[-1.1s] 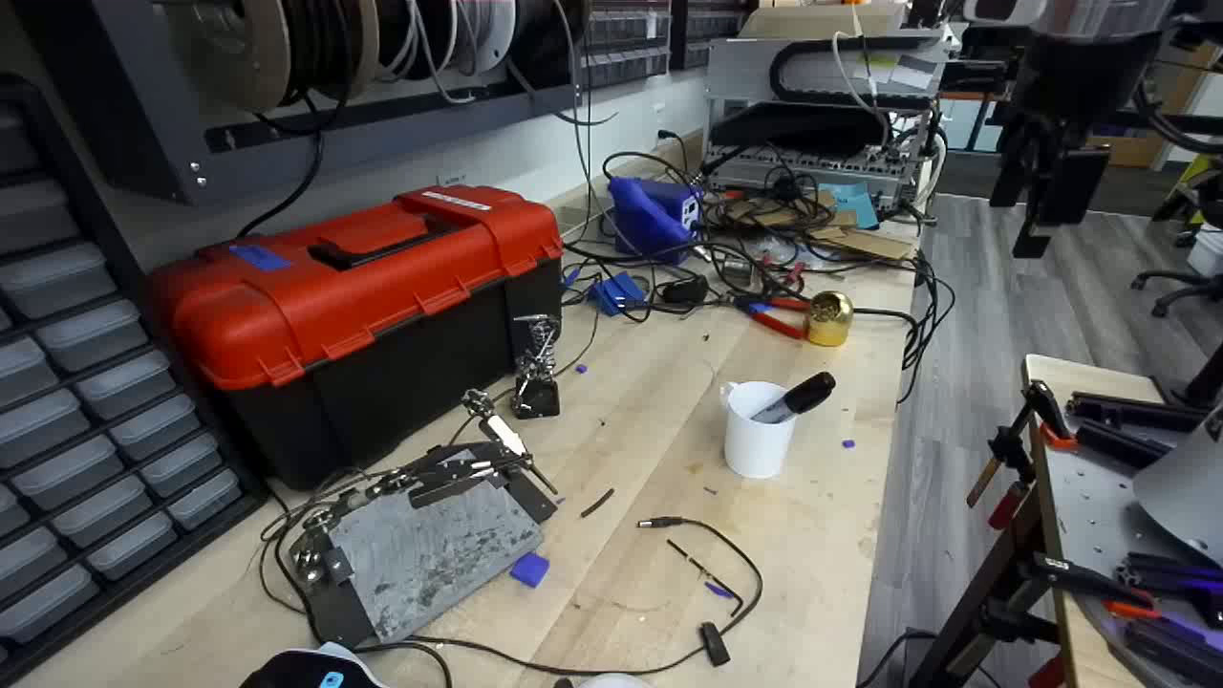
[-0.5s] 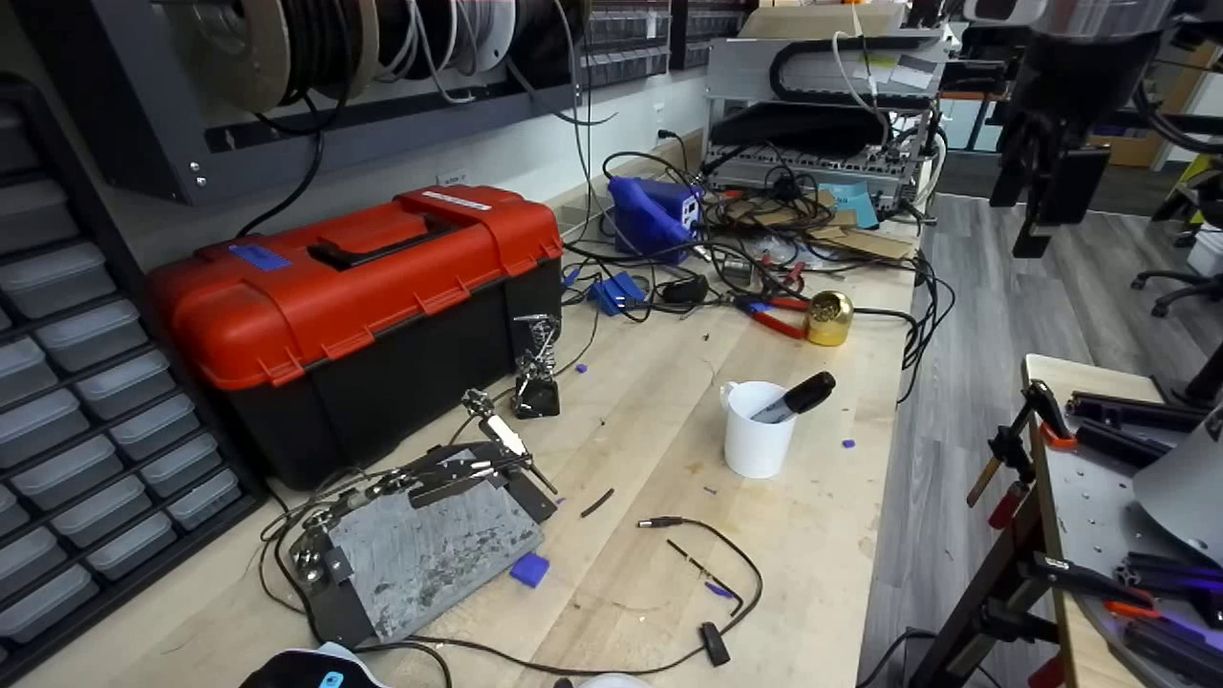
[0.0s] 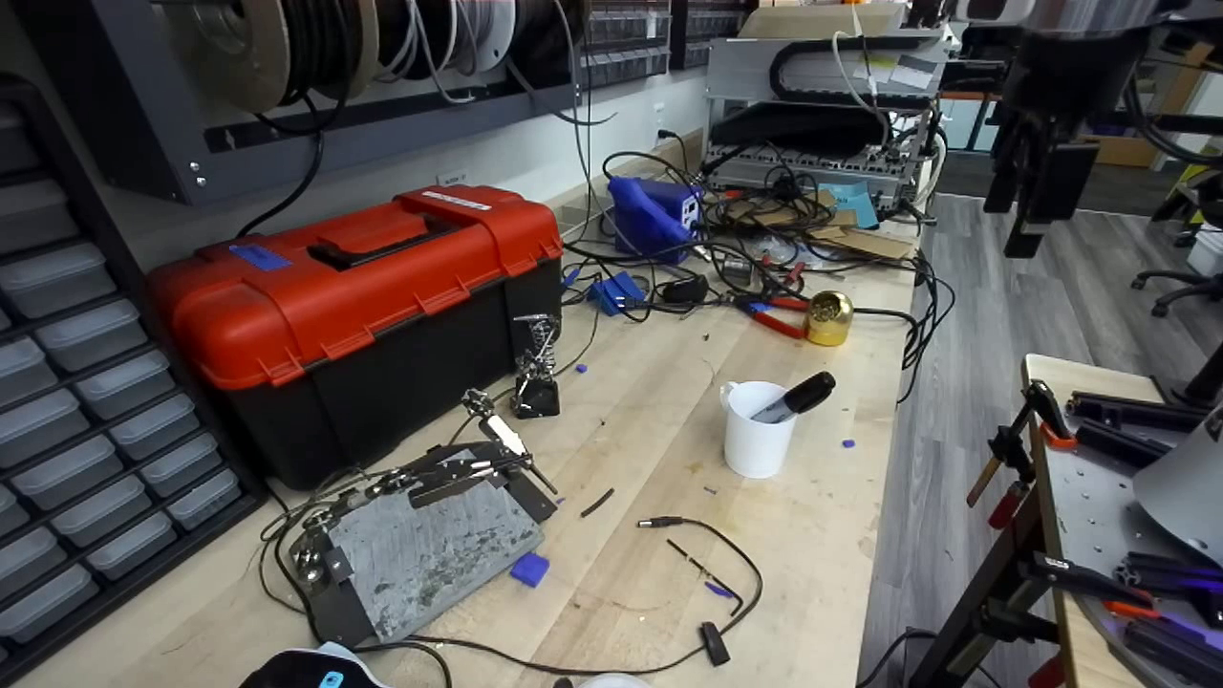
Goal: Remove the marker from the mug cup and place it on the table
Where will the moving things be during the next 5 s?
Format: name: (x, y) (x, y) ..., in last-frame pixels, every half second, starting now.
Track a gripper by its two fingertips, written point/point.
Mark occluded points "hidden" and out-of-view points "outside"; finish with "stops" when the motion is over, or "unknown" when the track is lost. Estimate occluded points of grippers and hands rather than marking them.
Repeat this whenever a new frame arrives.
gripper: (992, 212)/(1013, 252) (942, 232)/(957, 269) (888, 264)/(901, 303) (851, 281)/(848, 320) (854, 306)/(835, 343) (855, 333)/(829, 368) (853, 357)/(829, 396) (841, 367)/(817, 407) (827, 369)/(801, 407) (817, 377)/(797, 406) (808, 389)/(801, 400)

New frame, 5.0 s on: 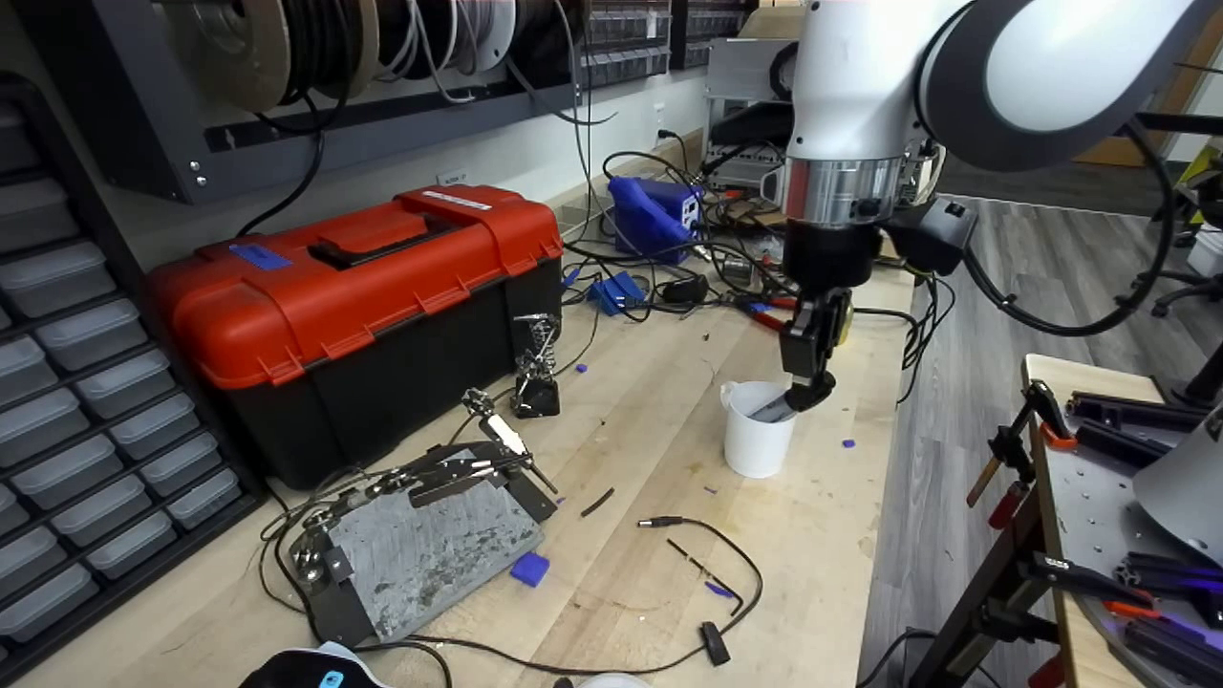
gray marker with black cap: (782, 411) (782, 409) (788, 394) (802, 355) (794, 298) (782, 282) (754, 305) (726, 327) (713, 344) (718, 358) (719, 364)
gripper: (808, 389)/(801, 400) (807, 389)/(800, 399) (811, 375)/(804, 385) (829, 331)/(822, 340) (822, 267)/(815, 275) (809, 258)/(801, 265) (778, 284)/(770, 291) (750, 315)/(744, 322) (733, 328)/(727, 336) (745, 345)/(737, 355) (750, 332)/(734, 356)

